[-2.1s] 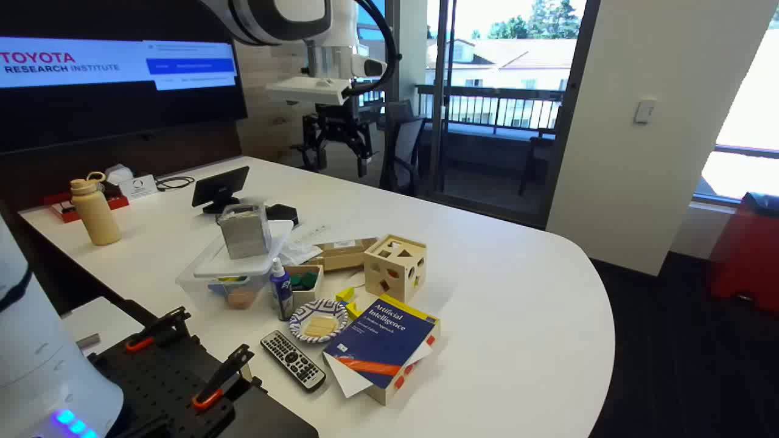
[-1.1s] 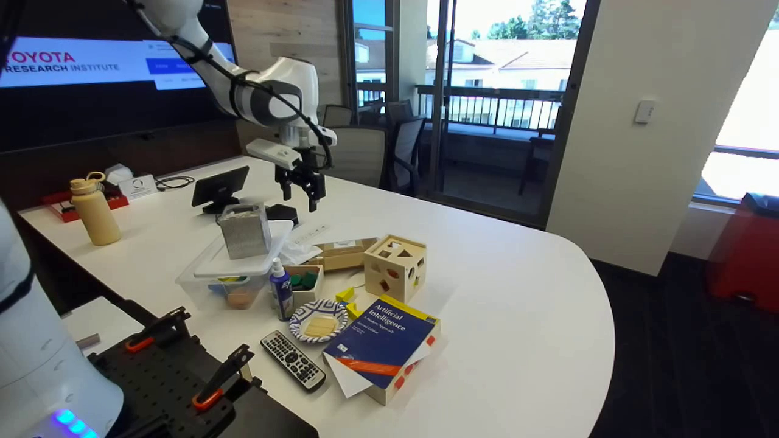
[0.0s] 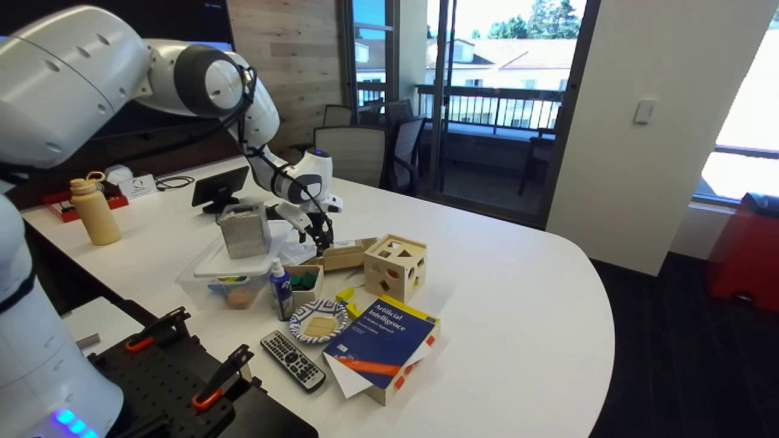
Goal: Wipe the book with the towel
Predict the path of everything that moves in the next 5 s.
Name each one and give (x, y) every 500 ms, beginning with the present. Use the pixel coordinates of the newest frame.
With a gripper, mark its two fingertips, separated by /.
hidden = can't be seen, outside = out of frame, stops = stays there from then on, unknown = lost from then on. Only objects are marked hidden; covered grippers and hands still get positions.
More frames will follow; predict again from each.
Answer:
white paper towel: (298, 252) (298, 251) (297, 249) (303, 245) (333, 255) (366, 267) (387, 278) (398, 288) (409, 298) (409, 304) (370, 301)
gripper: (319, 255)/(303, 242) (318, 256)/(308, 248) (315, 251)/(314, 250) (328, 238)/(328, 237) (351, 220)/(351, 220) (396, 241)/(396, 241) (408, 278)/(408, 278) (419, 307)/(419, 306) (428, 323)/(428, 322) (431, 330)/(431, 330) (397, 307)/(397, 307)

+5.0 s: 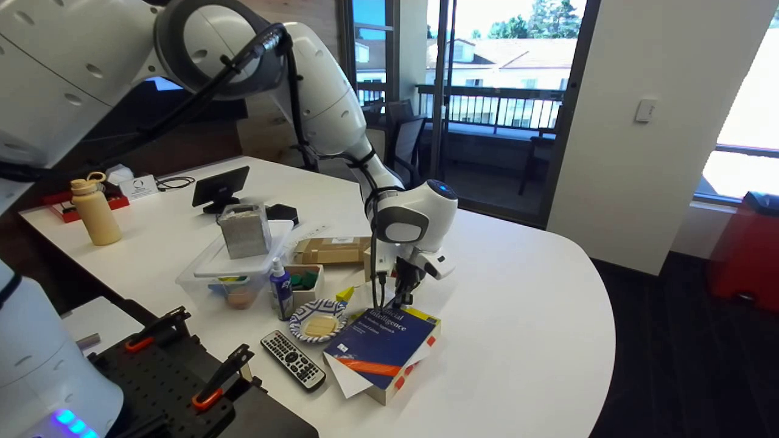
white paper towel: (370, 301) (355, 304) (374, 316) (384, 326) (374, 328) (361, 323) (360, 327) (361, 331) (379, 334) (364, 329) (342, 323)
gripper: (397, 307)/(397, 307) (378, 315)/(378, 315) (399, 328)/(399, 328) (417, 350)/(418, 349) (400, 348)/(400, 347) (384, 335)/(384, 334) (365, 335)/(365, 334) (387, 349)/(388, 348) (402, 364)/(402, 364) (391, 347)/(391, 347) (359, 337)/(359, 337)

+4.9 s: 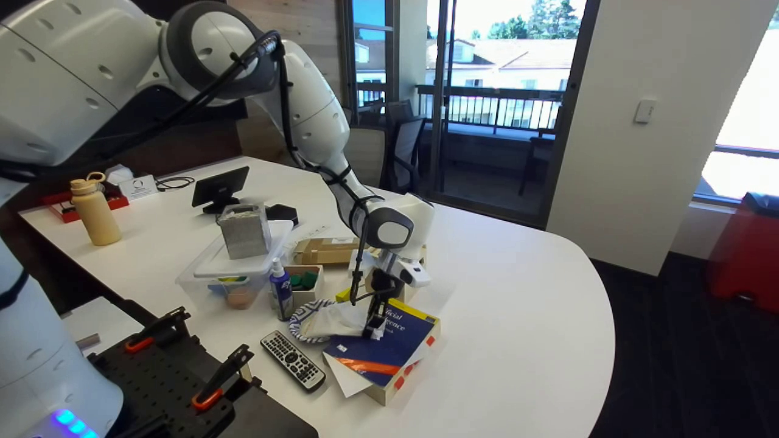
white paper towel: (341, 321) (344, 327) (348, 334) (338, 332) (327, 330) (312, 335) (339, 341) (359, 337) (358, 308) (342, 256) (306, 245)
gripper: (368, 336)/(368, 336) (344, 348)/(345, 347) (372, 356)/(372, 356) (381, 368)/(381, 367) (366, 353)/(366, 353) (333, 353)/(333, 352) (363, 361)/(363, 361) (385, 364)/(385, 364) (390, 299)/(390, 299) (365, 232)/(365, 232) (323, 219)/(323, 219)

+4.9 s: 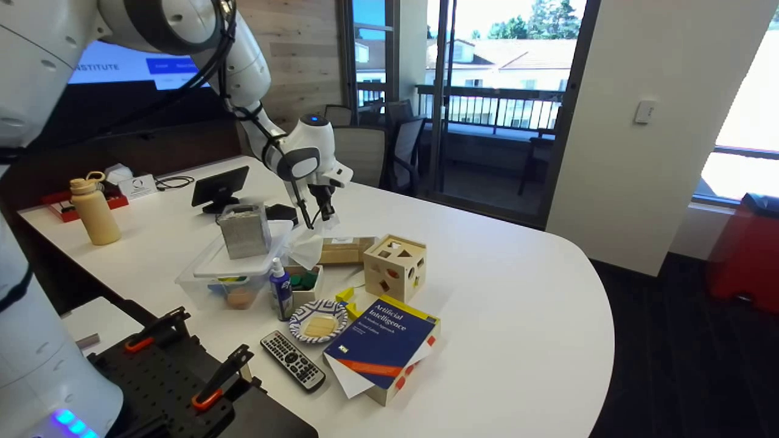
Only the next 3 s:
white paper towel: (308, 245) (292, 249) (287, 252) (291, 255) stops
gripper: (327, 219)/(327, 219) (302, 228)/(302, 227) (292, 246)/(286, 240) (313, 237)/(298, 221) (344, 217)/(326, 202) (358, 222)/(340, 210) (353, 222)/(335, 213)

